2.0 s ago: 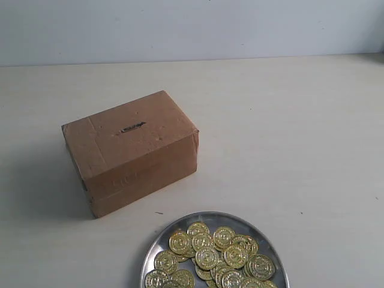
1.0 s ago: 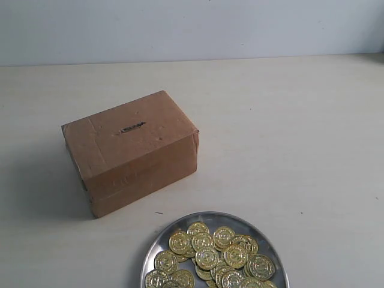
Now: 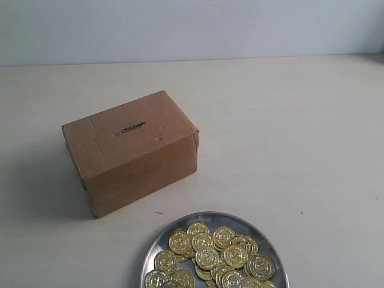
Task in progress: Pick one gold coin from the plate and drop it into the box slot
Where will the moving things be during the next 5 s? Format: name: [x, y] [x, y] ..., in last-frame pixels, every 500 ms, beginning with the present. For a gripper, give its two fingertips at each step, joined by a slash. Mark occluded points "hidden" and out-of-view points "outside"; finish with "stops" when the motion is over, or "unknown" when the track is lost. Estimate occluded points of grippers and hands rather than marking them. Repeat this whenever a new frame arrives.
robot's right gripper: outside outside outside [331, 149]/[331, 149] [252, 258]/[252, 258] [214, 249]/[214, 249] [205, 263]/[205, 245] [194, 279]/[198, 240] [196, 277]/[202, 240] [201, 282]/[208, 246] [199, 277]/[205, 246]

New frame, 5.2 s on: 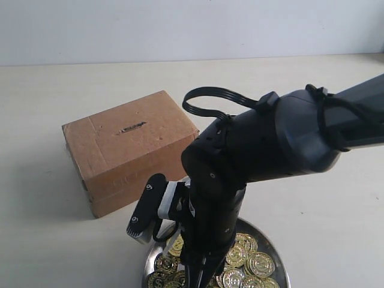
robot's left gripper: outside outside outside outside outside outside [87, 210]/[87, 210] [143, 227]/[156, 213] [158, 211]/[173, 200] [157, 215]/[173, 205] [166, 213]/[181, 205]
robot's right gripper: [198, 276]/[206, 246] [198, 272]/[205, 245] [200, 279]/[199, 244] outside/[183, 272] outside/[180, 273] outside/[176, 262] [158, 245]/[166, 208] [169, 245]/[177, 208] [161, 240]/[171, 204] [158, 223]/[169, 188] [157, 223]/[169, 189]

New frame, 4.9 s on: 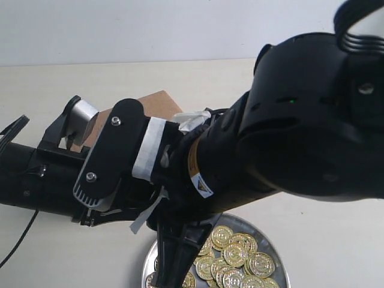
gold coin: hidden hidden hidden hidden [143, 117] [133, 108] [128, 121] hidden hidden hidden hidden
robot's left gripper: [163, 216]/[180, 206] [170, 209]/[179, 204] [174, 206]/[174, 206] [178, 194]/[179, 194] [150, 119]/[150, 120] [139, 109]/[140, 110] [134, 123]/[135, 124] [135, 129]/[136, 129] [131, 119]/[143, 138] [120, 65]/[120, 65] outside
robot's right gripper: [157, 223]/[168, 188] [156, 222]/[168, 188] [153, 231]/[170, 181] [215, 210]/[215, 207] [222, 247]/[222, 246] [231, 266]/[231, 266] [230, 266]/[230, 266] [230, 266]/[230, 266] [230, 266]/[230, 266] [198, 248]/[198, 248] [176, 234]/[176, 234]

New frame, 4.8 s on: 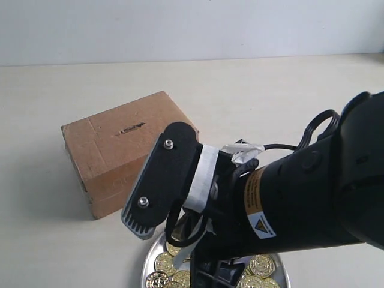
robot's right gripper: [180, 237]/[180, 236] [175, 231]/[175, 230] [194, 170]/[194, 170] outside outside outside outside outside outside outside outside

